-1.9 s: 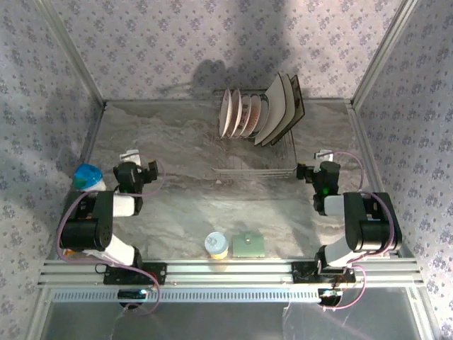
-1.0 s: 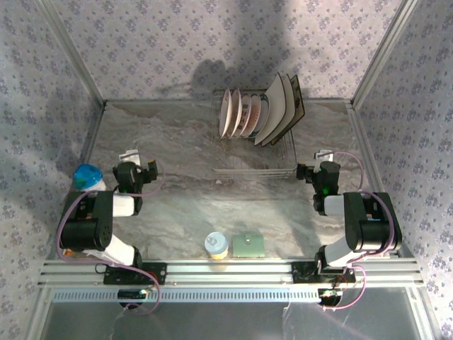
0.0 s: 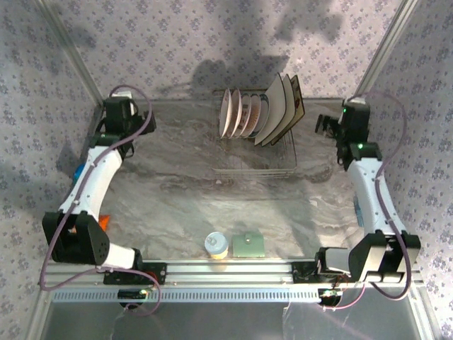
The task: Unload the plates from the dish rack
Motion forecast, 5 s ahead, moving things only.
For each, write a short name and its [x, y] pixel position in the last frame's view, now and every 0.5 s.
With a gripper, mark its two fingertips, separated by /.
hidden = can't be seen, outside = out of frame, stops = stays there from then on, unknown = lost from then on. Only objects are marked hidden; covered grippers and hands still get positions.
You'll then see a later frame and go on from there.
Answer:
white plate with orange sunburst pattern: [226, 113] [226, 113] [226, 113] [226, 113] [226, 113] [226, 113] [226, 112] [226, 111] [224, 108] [222, 101] [217, 98]
robot's left gripper: [120, 122]/[147, 117] [120, 130]/[148, 126] [126, 127]/[154, 125] [135, 138]/[162, 136] [139, 138]/[165, 137] stops
robot's right gripper: [325, 121]/[353, 127] [301, 115]/[331, 118] [225, 94]/[252, 91] [221, 105]/[235, 103] [217, 110]/[230, 108] [222, 105]/[228, 104] [227, 103]/[228, 103] [227, 103]/[228, 103] [226, 101]/[227, 101] [229, 84]/[230, 84] [229, 84]/[230, 84]

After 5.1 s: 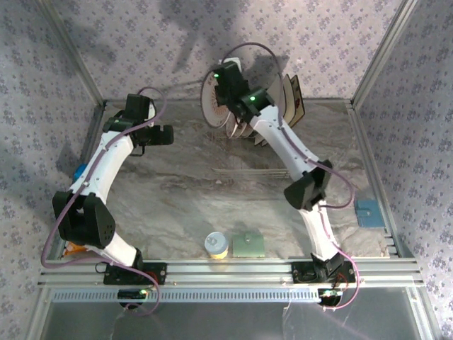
white plate with orange sunburst pattern: [216, 98] [219, 114] [211, 109] [209, 109] [202, 111] [196, 112] [185, 108] [148, 114] [132, 115] [125, 117] [123, 120]
robot's left gripper: [141, 138]/[167, 136] [139, 133]/[165, 132] [143, 132]/[169, 132] [161, 123]/[176, 117] [179, 120]/[185, 116] [181, 117]/[181, 116] [170, 114]/[171, 114] [139, 125]/[139, 124] [122, 130]/[123, 129] [119, 125]/[120, 124] [118, 129]/[118, 127]
robot's right gripper: [230, 88]/[231, 88] [241, 108]/[242, 108] [237, 105]/[237, 105] [236, 106]/[236, 106] [224, 105]/[224, 105] [220, 107]/[221, 108] [221, 90]/[241, 94] [277, 93]/[305, 96] [286, 100]/[314, 103] [286, 93]/[315, 95] [277, 97]/[306, 97]

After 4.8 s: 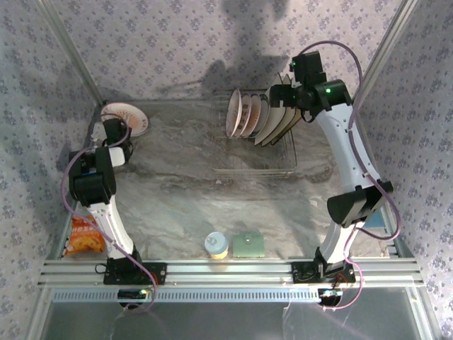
robot's left gripper: [121, 131]/[121, 129] [117, 132]/[117, 130] [117, 135]/[117, 134] [116, 138]/[116, 133] [116, 140]/[116, 129] [119, 138]/[120, 120] [121, 143]/[127, 123] [119, 148]/[128, 129] [109, 129]/[129, 115] [124, 106]/[153, 103] [129, 110]/[157, 110]
robot's right gripper: [277, 97]/[307, 97] [272, 94]/[301, 93] [271, 95]/[300, 94] [270, 95]/[300, 94] [269, 97]/[298, 96] [269, 101]/[298, 100] [268, 103]/[296, 104] [270, 104]/[297, 105] [269, 94]/[298, 95] [244, 94]/[273, 91] [229, 106]/[251, 103]

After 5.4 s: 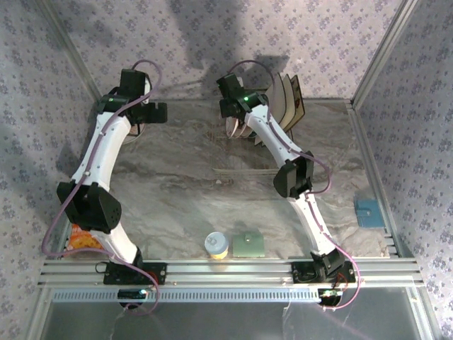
white plate with orange sunburst pattern: [234, 113] [234, 113] [234, 113] [234, 113] [235, 111] [234, 103] [230, 95] [236, 98] [234, 99] [228, 99] [220, 98]
robot's left gripper: [132, 114]/[160, 114] [135, 116]/[162, 116] [136, 117]/[162, 117] [136, 117]/[162, 116] [135, 116]/[162, 116] [135, 117]/[162, 116] [135, 117]/[162, 116] [137, 115]/[164, 115] [143, 113]/[169, 112] [155, 111]/[175, 105] [180, 104]/[188, 95]
robot's right gripper: [229, 108]/[245, 106] [230, 109]/[241, 107] [234, 106]/[238, 106] [237, 106]/[240, 106] [238, 105]/[240, 105] [244, 94]/[246, 94] [243, 82]/[245, 82] [255, 99]/[256, 100] [250, 101]/[251, 102] [248, 98]/[249, 99] [238, 101]/[238, 102]

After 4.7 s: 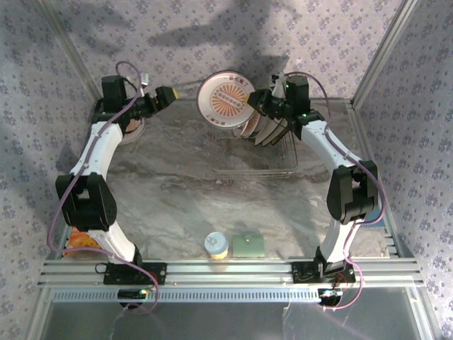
white plate with orange sunburst pattern: [226, 99] [215, 97] [210, 98] [207, 98] [183, 92] [138, 94] [126, 102] [121, 110] [120, 117] [122, 120] [122, 123]
robot's left gripper: [164, 104]/[177, 95] [183, 105]/[190, 96] [190, 104]/[192, 101] [191, 102]/[192, 101] [174, 98]/[174, 97] [123, 103]/[123, 102] [111, 113]/[111, 112] [110, 122]/[110, 121] [112, 128]/[112, 127] [114, 132]/[114, 130] [115, 135]/[115, 134]
robot's right gripper: [245, 99]/[246, 100] [233, 97]/[234, 98] [225, 98]/[226, 98] [223, 95]/[227, 98] [226, 87]/[244, 94] [258, 86]/[284, 89] [270, 91]/[299, 91] [270, 95]/[298, 95] stops

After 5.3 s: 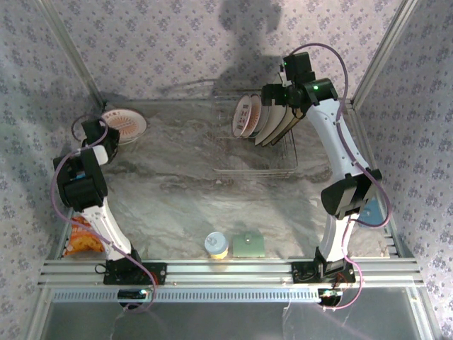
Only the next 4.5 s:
robot's left gripper: [115, 135]/[115, 134] [115, 133]/[115, 132] [114, 135]/[115, 130] [113, 138]/[116, 127] [112, 143]/[118, 131] [109, 139]/[118, 127] [107, 138]/[118, 127] [107, 138]/[123, 127] [124, 108]/[151, 105] [129, 109]/[156, 108]
robot's right gripper: [269, 96]/[296, 96] [269, 96]/[296, 96] [268, 97]/[295, 97] [267, 96]/[294, 96] [266, 96]/[293, 96] [266, 95]/[293, 95] [265, 96]/[292, 96] [265, 97]/[292, 96] [244, 94]/[271, 92] [239, 110]/[259, 107]

